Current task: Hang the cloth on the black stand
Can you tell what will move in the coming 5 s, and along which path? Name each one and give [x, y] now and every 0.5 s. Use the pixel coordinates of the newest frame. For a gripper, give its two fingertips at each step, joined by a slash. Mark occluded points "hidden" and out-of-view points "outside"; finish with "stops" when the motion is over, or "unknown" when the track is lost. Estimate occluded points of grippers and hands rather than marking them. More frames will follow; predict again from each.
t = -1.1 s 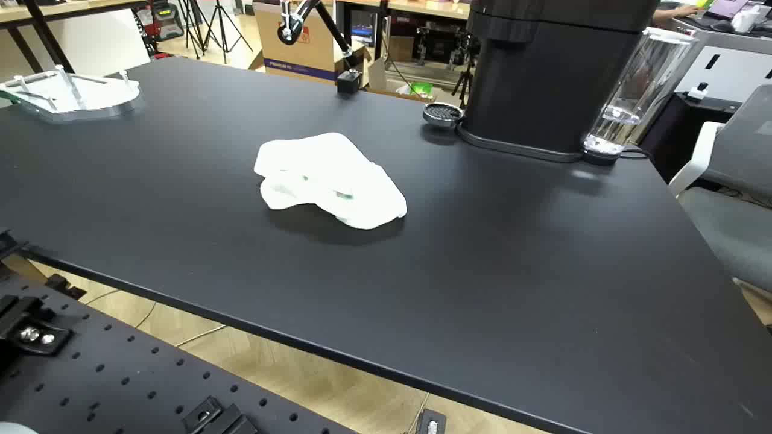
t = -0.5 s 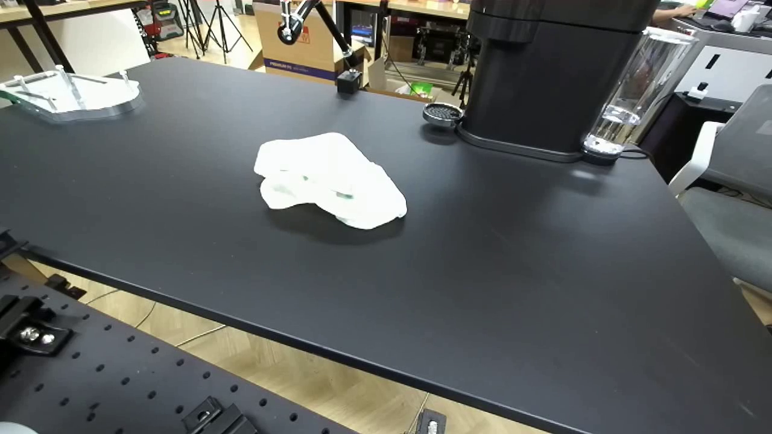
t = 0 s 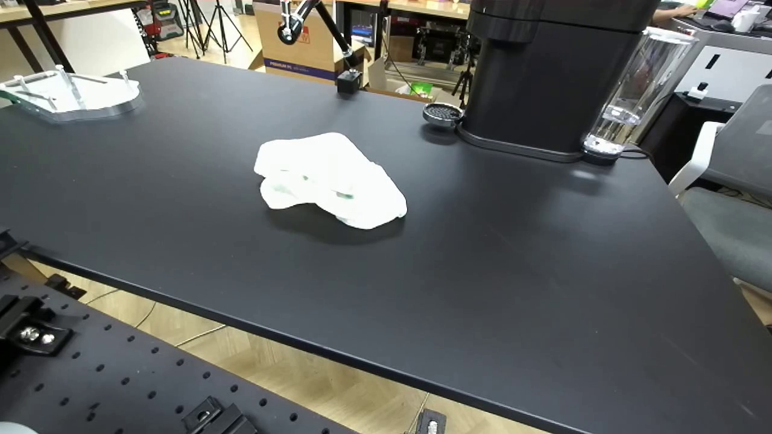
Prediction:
white cloth with green pattern: [330, 180] [330, 180] [330, 180] [330, 180] [330, 180] [330, 180] [330, 180] [330, 180] [328, 173] [320, 144] [331, 65]
black two-finger robot gripper: outside outside outside [286, 58]/[371, 40] [297, 100]/[371, 82] [308, 141]/[372, 125] [321, 169]/[370, 157] [335, 173]/[358, 166] [339, 155]/[345, 152] [333, 96]/[340, 93] outside

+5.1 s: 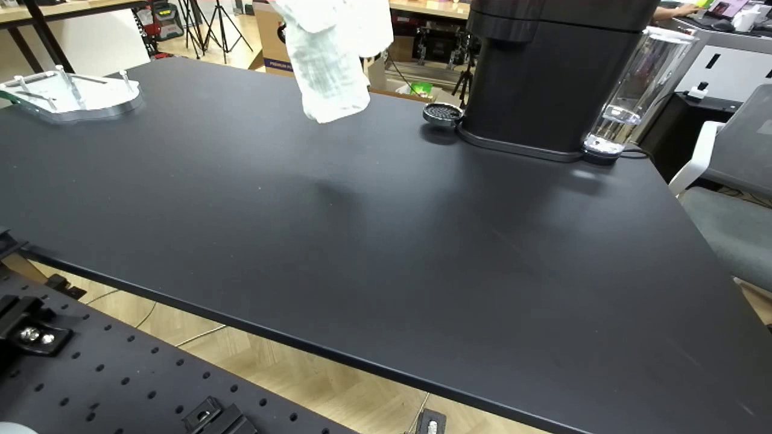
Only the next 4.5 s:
white cloth with green pattern: [334, 43] [306, 16] [293, 6] [288, 10] [284, 14] [283, 23] [298, 47] [301, 55] [299, 61] [293, 82]

